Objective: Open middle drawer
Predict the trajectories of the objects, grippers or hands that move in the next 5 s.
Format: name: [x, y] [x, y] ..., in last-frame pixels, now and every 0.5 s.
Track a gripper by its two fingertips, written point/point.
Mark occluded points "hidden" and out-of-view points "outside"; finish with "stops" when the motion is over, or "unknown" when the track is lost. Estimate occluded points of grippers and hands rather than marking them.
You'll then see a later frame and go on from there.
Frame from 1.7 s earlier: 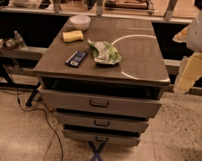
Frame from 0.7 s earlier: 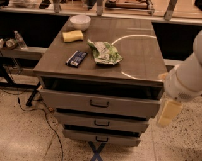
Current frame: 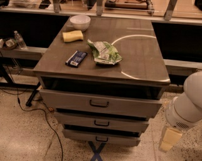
robot gripper: [167, 104]/[162, 151] [167, 103]/[162, 150] [157, 116]/[155, 160] [148, 125]/[146, 160] [141, 127]/[137, 160] [138, 126]/[130, 159] [137, 126]/[130, 159] [137, 127]/[129, 160] [134, 126]/[123, 156] [136, 121]/[122, 150] [136, 119]/[121, 145]

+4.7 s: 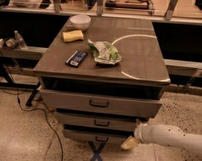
gray drawer with black handle: [101, 121] [101, 121] [101, 121] [101, 121] [101, 121] [101, 123] [100, 125] [100, 128] stops
robot gripper: [137, 119]/[122, 147] [135, 119]/[120, 144] [133, 118]/[119, 141] [130, 117]/[118, 135] [128, 118]/[123, 127] [126, 121]/[123, 128] [126, 125]/[124, 132] [128, 130]/[125, 137] [128, 132]/[126, 139] [130, 129]/[125, 140] [134, 122]/[124, 144]

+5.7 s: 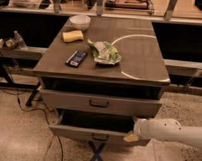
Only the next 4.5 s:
gray drawer with black handle: [99, 128] [99, 128] [99, 128] [99, 128] [99, 130] [98, 133] [97, 137] [97, 140] stops
robot gripper: [133, 117]/[124, 139] [128, 123]/[125, 130] [126, 125]/[125, 128] [125, 126]/[124, 129] [127, 130]/[126, 133] [129, 138]/[128, 141] [129, 147]/[128, 150] [131, 154]/[131, 157] [134, 151]/[133, 155] [141, 137]/[141, 140]

